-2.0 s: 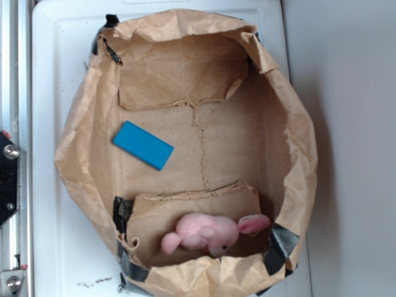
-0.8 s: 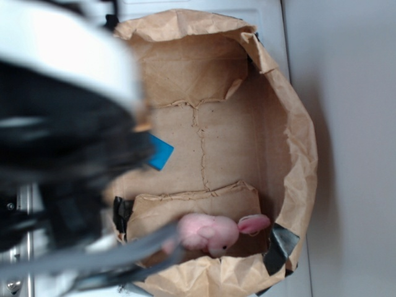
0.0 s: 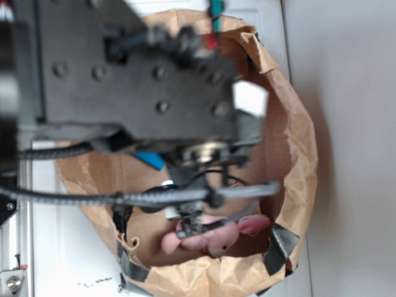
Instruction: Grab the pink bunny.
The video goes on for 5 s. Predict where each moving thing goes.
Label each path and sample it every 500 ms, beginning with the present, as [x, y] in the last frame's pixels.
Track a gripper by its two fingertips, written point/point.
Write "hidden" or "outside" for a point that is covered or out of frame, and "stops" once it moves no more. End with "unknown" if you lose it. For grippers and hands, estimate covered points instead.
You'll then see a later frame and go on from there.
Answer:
robot's right gripper: [200, 138]/[211, 206] [198, 166]/[205, 230] [198, 166]/[205, 230] [199, 164]/[207, 228] [222, 137]/[236, 203] [213, 127]/[230, 199] [210, 127]/[227, 202] [211, 141]/[225, 215] [221, 157]/[230, 230] [230, 165]/[237, 235] [234, 184]/[240, 253]

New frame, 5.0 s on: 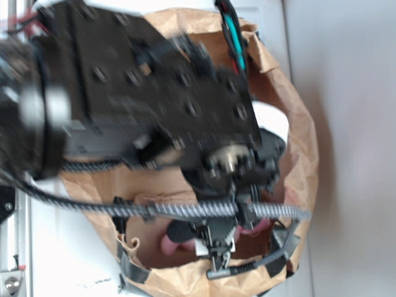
pink plush bunny: [212, 233] [212, 233] [212, 233] [212, 233] [212, 233] [212, 233] [213, 236] [213, 241] hidden hidden [191, 220]
robot's right gripper: [234, 184]/[240, 253] [241, 210]/[244, 276] [239, 219]/[241, 284] [225, 194]/[228, 257] [222, 169]/[227, 230] [226, 191]/[228, 253] [236, 220]/[236, 282] [231, 252]/outside [224, 240]/outside [223, 239]/[221, 284] [215, 221]/[215, 261]

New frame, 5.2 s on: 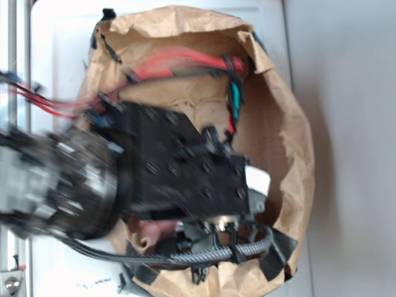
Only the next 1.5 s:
pink plush bunny: [191, 220] [177, 200] [185, 175] [193, 150]
robot's right gripper: [212, 203]/[215, 244] [199, 173]/[207, 219] [206, 127]/[218, 173] [218, 110]/[230, 157]

